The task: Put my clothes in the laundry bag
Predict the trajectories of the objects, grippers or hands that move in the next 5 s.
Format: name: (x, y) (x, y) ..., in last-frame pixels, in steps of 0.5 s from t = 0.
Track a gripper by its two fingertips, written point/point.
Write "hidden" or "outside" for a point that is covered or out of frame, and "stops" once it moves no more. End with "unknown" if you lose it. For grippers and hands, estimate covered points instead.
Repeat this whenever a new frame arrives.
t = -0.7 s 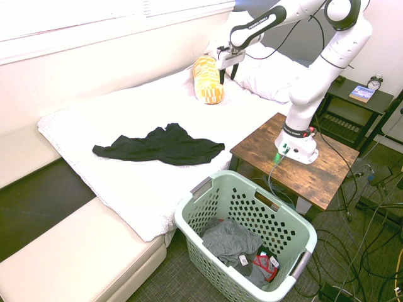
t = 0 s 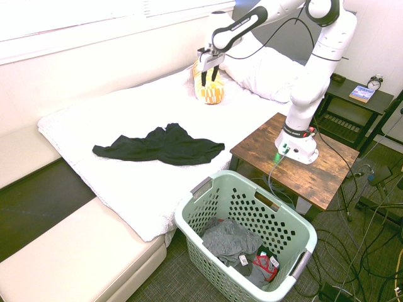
black garment: (162, 148) (162, 148) (162, 148) (162, 148) (162, 148) (163, 148) (163, 148) (163, 148) (161, 146) (159, 147) (173, 160)
robot gripper: (203, 86)/(213, 81) (190, 105)/(199, 99) (177, 123)/(184, 117) (167, 139)/(173, 132) (167, 143)/(173, 136) (169, 143)/(172, 138) (170, 142)/(171, 140) (170, 141)/(171, 140) (164, 135)/(165, 133) (156, 124)/(158, 122) (183, 138)/(183, 136)

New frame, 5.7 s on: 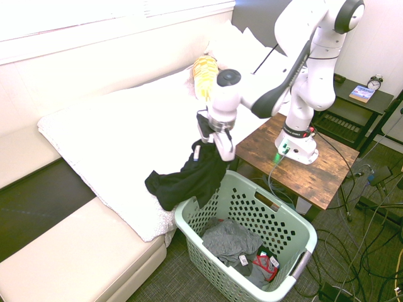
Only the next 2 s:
black garment: (191, 178) (211, 190) (235, 215) (236, 232) (238, 249)
robot gripper: (219, 157)/(217, 155) (252, 179)/(249, 176) (260, 199)/(246, 182) (232, 168)/(225, 153) (204, 137)/(203, 123)

